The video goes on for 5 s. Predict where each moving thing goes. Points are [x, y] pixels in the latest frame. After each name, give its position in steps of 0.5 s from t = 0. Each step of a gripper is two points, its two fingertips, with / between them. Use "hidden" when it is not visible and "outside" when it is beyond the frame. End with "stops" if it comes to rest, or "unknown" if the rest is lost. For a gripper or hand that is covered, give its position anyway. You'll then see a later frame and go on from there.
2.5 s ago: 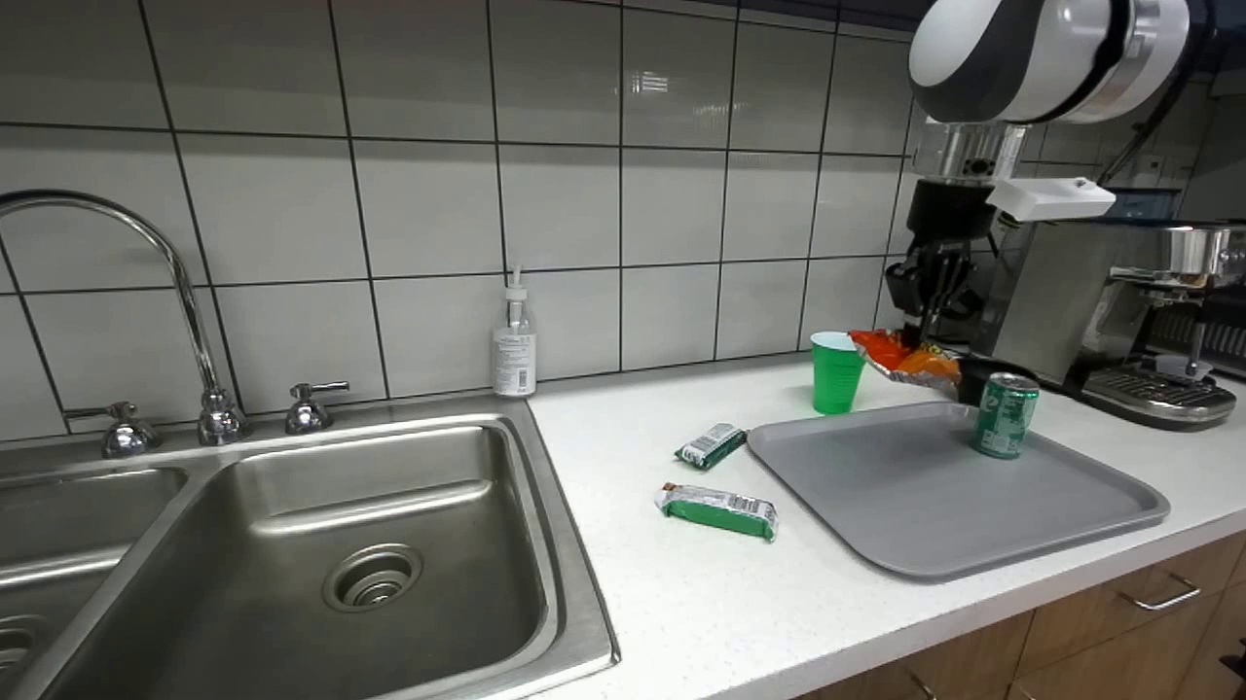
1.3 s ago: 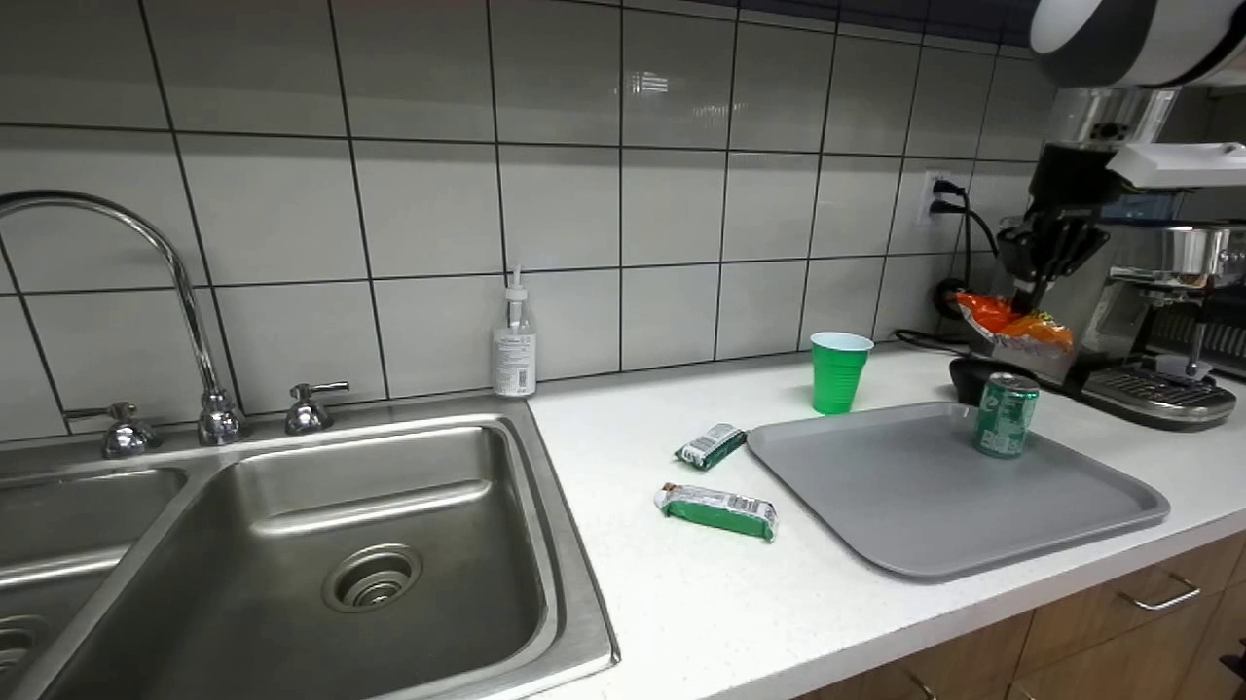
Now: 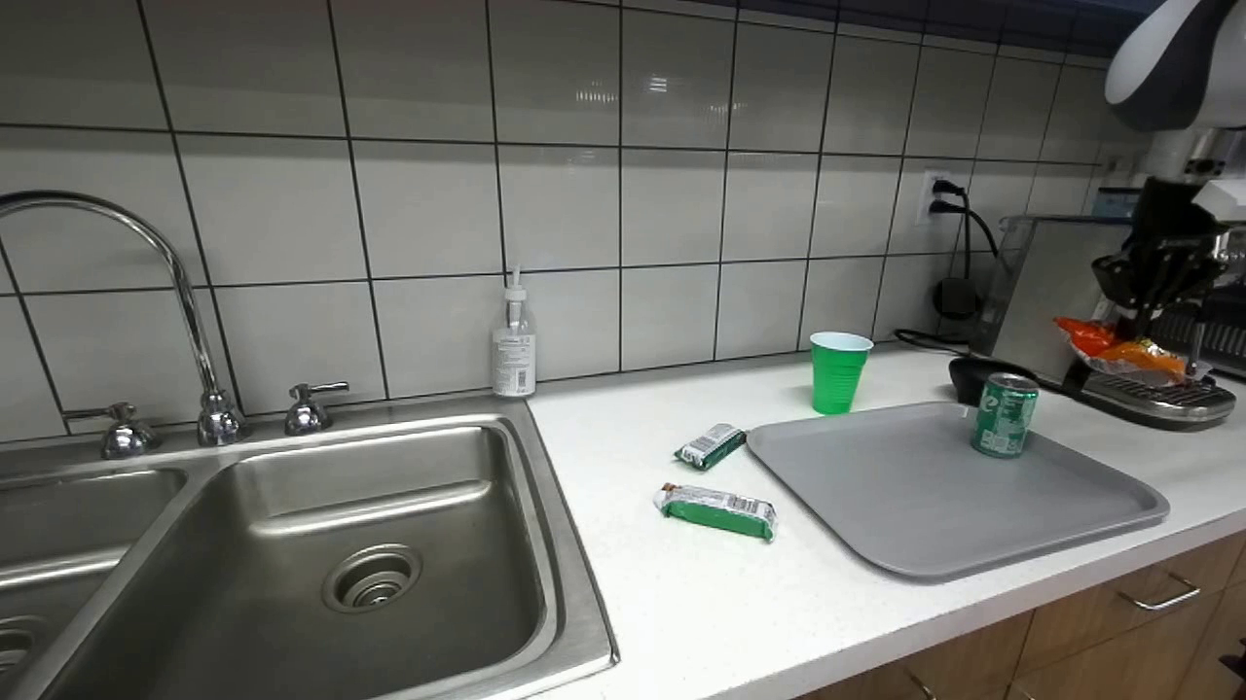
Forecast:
orange snack bag: [1121, 352] [1130, 372] [1139, 392] [1144, 410] [1131, 421] [1118, 431] stops
gripper: [1130, 336]/[1129, 336] [1138, 354]/[1137, 354] [1163, 379]/[1162, 379] [1150, 396]/[1149, 396] [1141, 408]/[1140, 408] [1156, 404]/[1123, 405] [1174, 373]/[1100, 375] [1140, 341]/[1069, 345] [1072, 325]/[1007, 328] [1017, 325]/[955, 326] [980, 325]/[919, 325]

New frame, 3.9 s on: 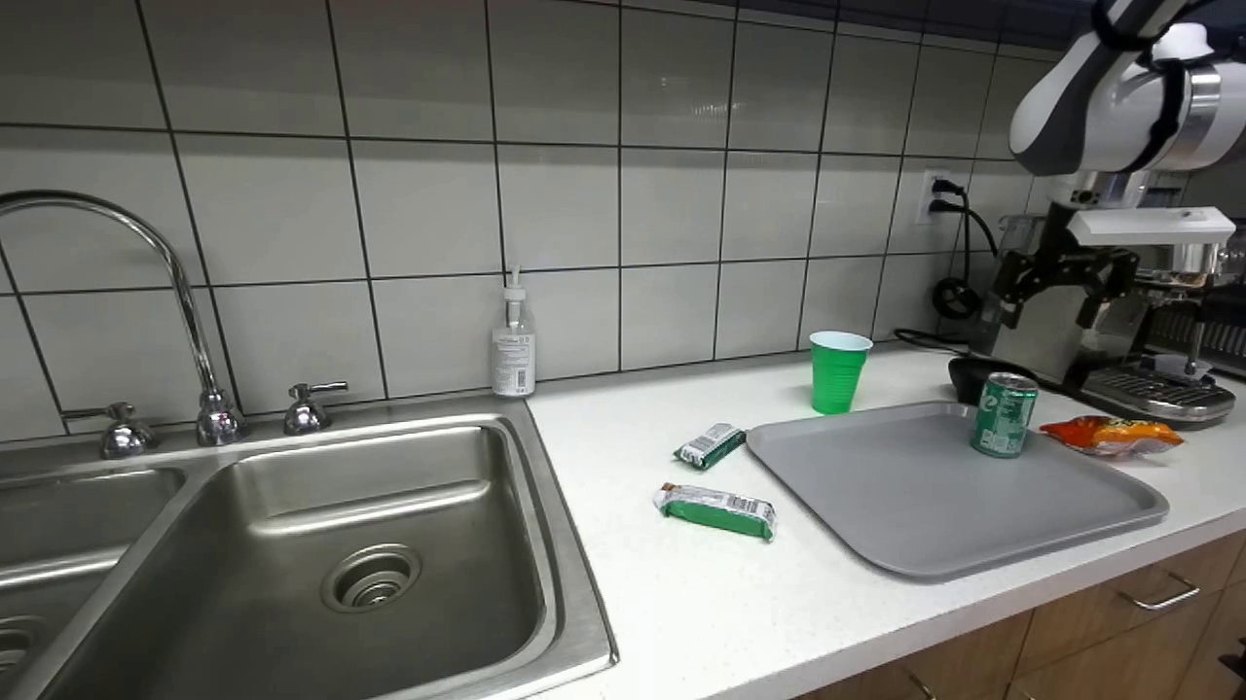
gripper: [1081, 326]/[1015, 328] [1023, 324]/[960, 326] [985, 325]/[923, 325] [950, 333]/[890, 331] [930, 331]/[870, 328] [929, 333]/[869, 330] [929, 334]/[869, 331] [923, 332]/[864, 330] [912, 335]/[855, 333] [900, 339]/[844, 337] [893, 346]/[839, 344]

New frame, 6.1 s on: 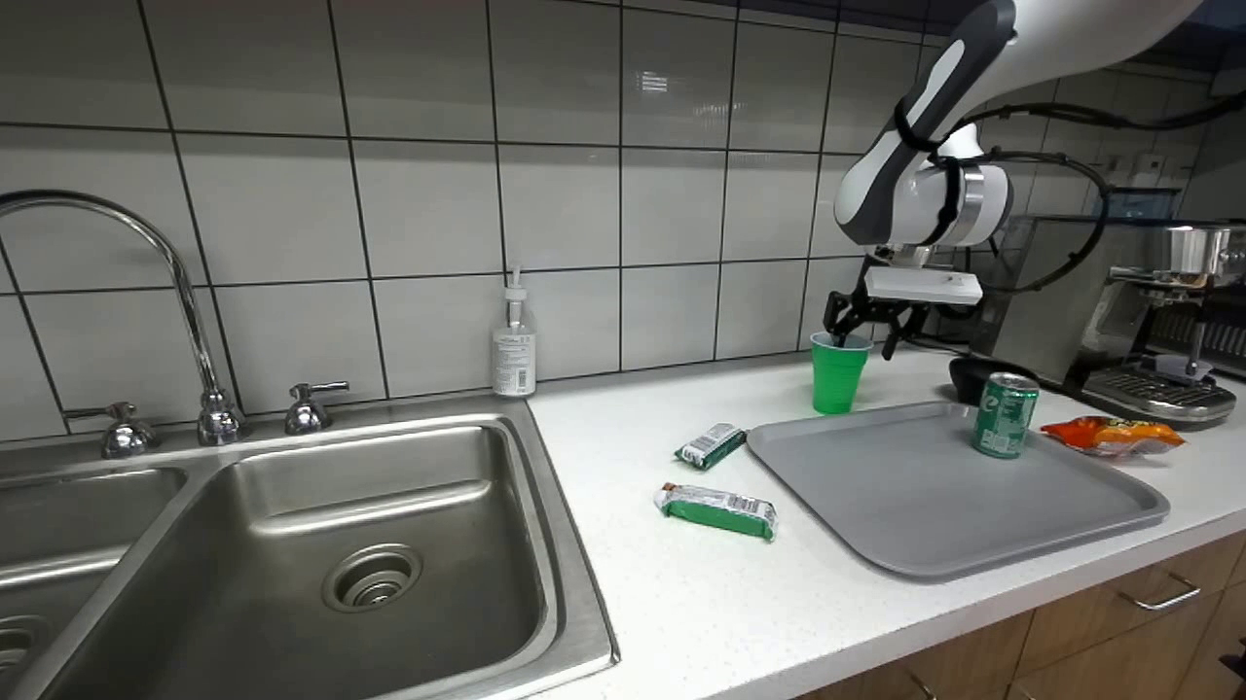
green plastic cup: [839, 371] [836, 370] [833, 369] [825, 361] [825, 351] [830, 347] [849, 357] [870, 376] [886, 394] stops
gripper: [884, 357]/[839, 355] [867, 360]/[852, 360] [857, 358]/[855, 357] [850, 349]/[848, 349] [850, 338]/[848, 338] [855, 335]/[852, 335] [876, 342]/[873, 342] [900, 362]/[898, 362] [915, 379]/[913, 379] [920, 389]/[915, 388] [939, 381]/[897, 378]

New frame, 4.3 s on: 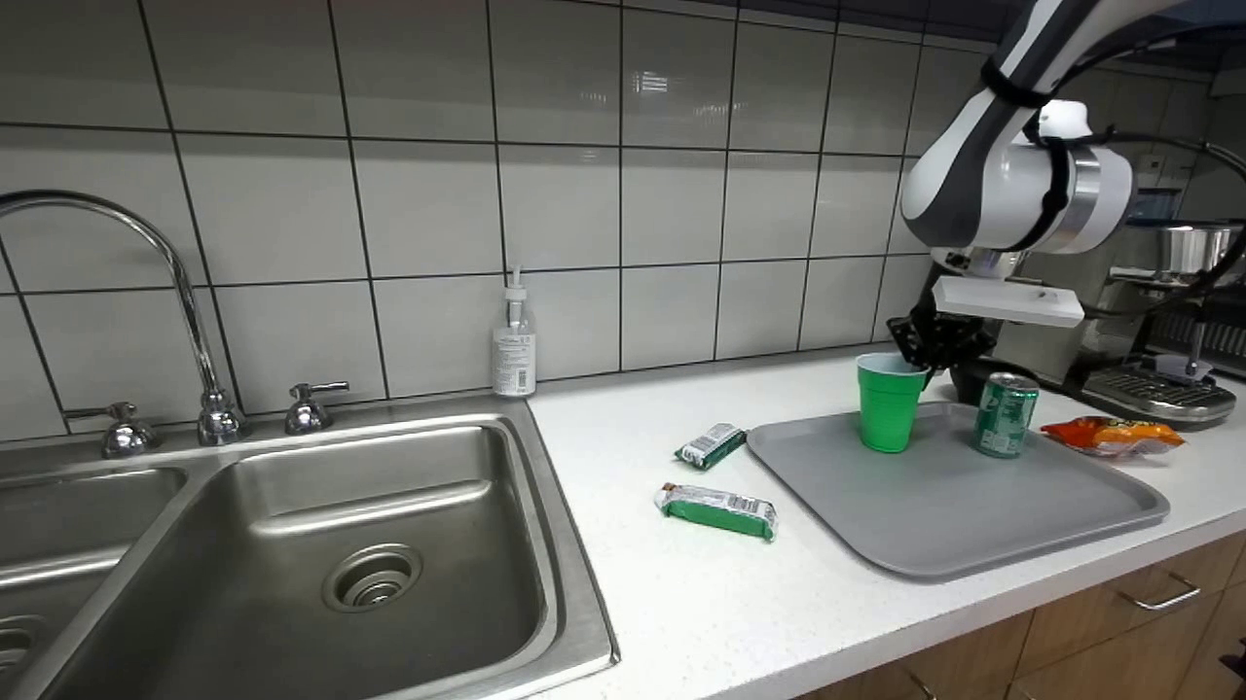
gripper: [919, 388]/[916, 388] [933, 387]/[903, 384] [950, 364]/[887, 358] [938, 339]/[875, 333] [907, 334]/[847, 330] [866, 332]/[809, 330] [822, 341]/[769, 340] [798, 356]/[747, 357] [799, 358]/[748, 358] [798, 360]/[747, 360] [782, 363]/[731, 366]

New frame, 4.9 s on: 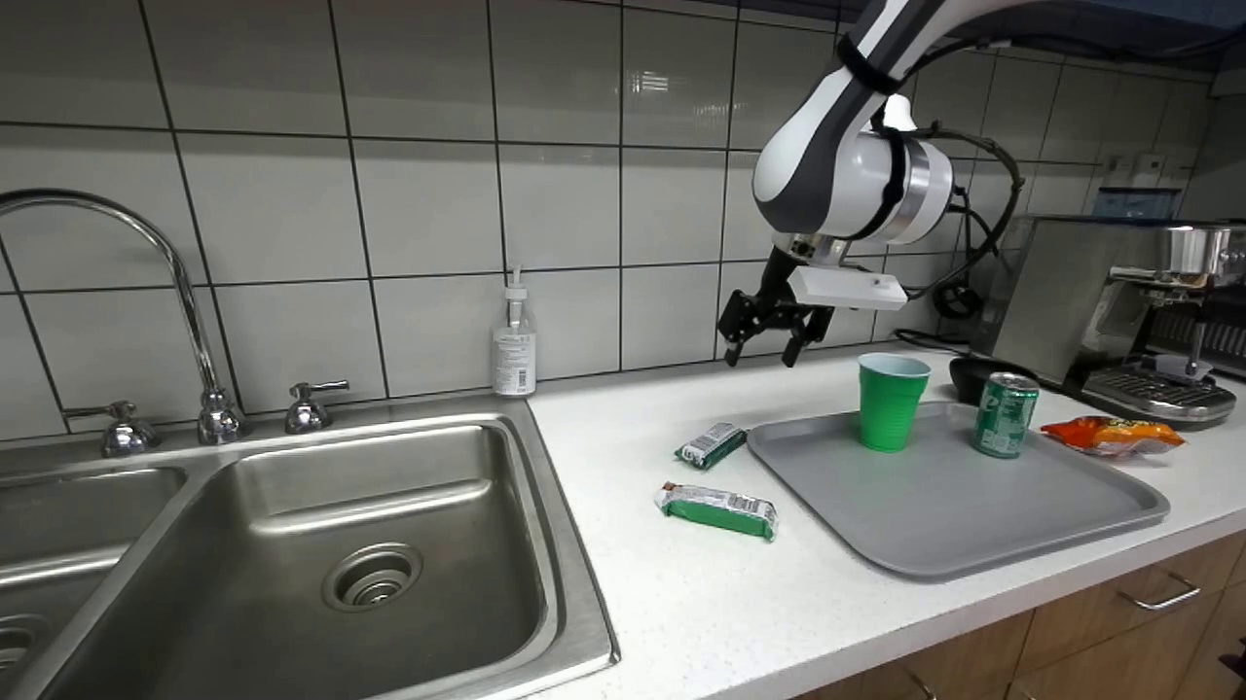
gripper: [783, 363]/[732, 365] [776, 368]/[721, 370] [760, 383]/[702, 384] [754, 405]/[693, 404] [750, 420]/[688, 419] [742, 432]/[680, 428] [733, 435]/[672, 429] [729, 439]/[668, 434] [726, 438]/[665, 432] stops

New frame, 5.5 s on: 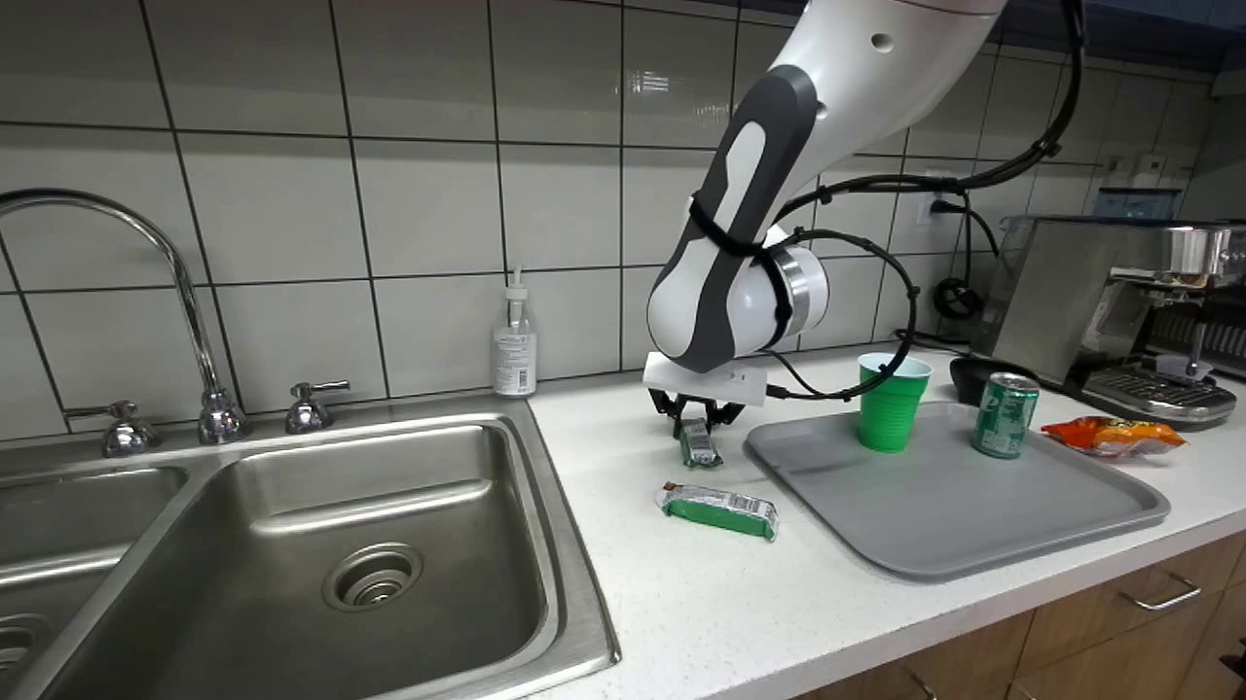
dark green snack bar: [697, 441] [693, 429] [701, 422] [731, 423] [764, 430] [791, 441] [804, 445] stops
gripper: [704, 437]/[678, 434] [698, 425]/[672, 422] [706, 417]/[679, 413] [735, 416]/[708, 412] [772, 423]/[744, 419] [801, 435]/[772, 431] [813, 440]/[784, 436] [830, 434]/[769, 426] [814, 419]/[748, 411] [776, 413]/[710, 408] [757, 419]/[692, 419]

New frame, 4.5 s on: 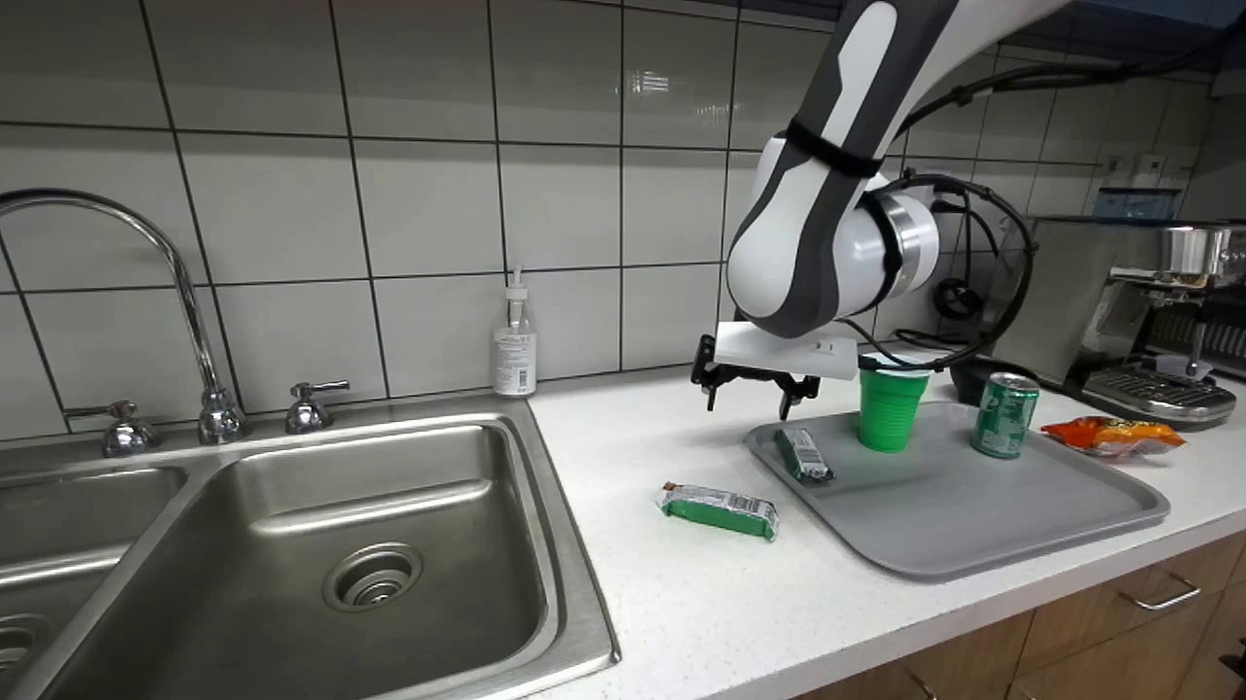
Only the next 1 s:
gripper: [778, 413]/[712, 408] [757, 418]/[693, 418] [746, 433]/[684, 441]

